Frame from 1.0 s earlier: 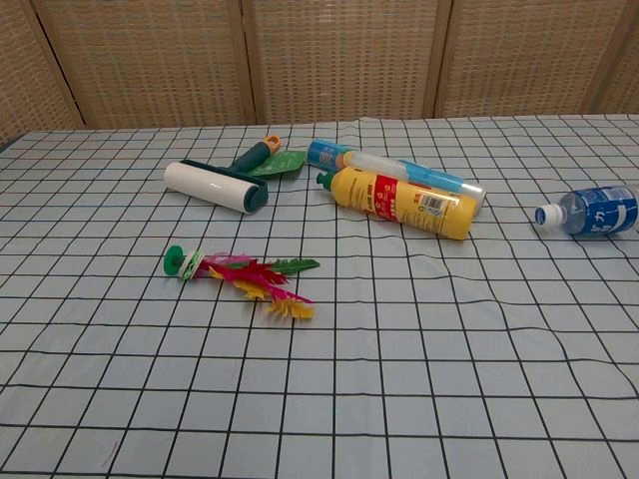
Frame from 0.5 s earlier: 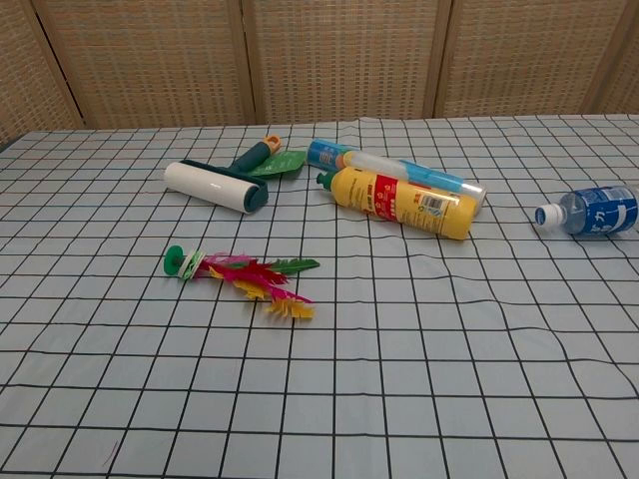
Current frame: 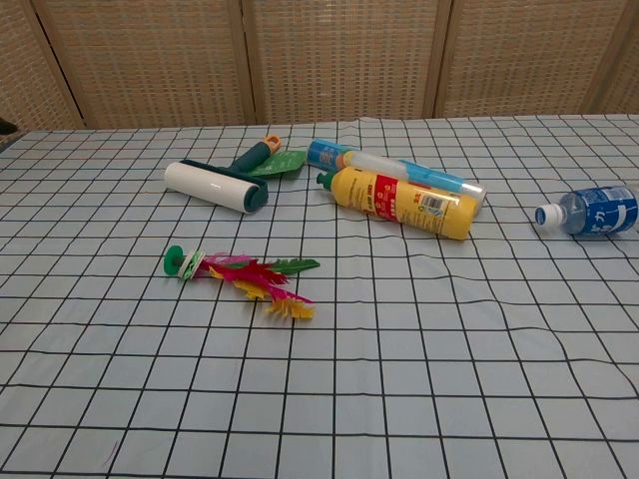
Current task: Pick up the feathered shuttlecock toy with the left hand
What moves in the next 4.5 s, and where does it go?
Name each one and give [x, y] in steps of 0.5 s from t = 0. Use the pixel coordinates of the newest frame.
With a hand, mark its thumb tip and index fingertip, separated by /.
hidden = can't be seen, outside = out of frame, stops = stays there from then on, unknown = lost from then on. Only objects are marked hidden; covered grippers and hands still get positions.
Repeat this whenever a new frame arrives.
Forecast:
colorful feathered shuttlecock: [241, 276] [241, 276] [241, 276] [241, 276] [241, 276] [226, 266] [178, 229] [161, 186] [141, 208] [131, 209]
left robot hand: outside [151, 283]/[183, 223] [236, 292]/[251, 258] [278, 305]/[289, 281] [297, 302]/[299, 293] [276, 282]/[278, 274] [208, 207]/[210, 198] [112, 152]/[122, 136] [103, 183]/[114, 161] [40, 183]/[69, 59]

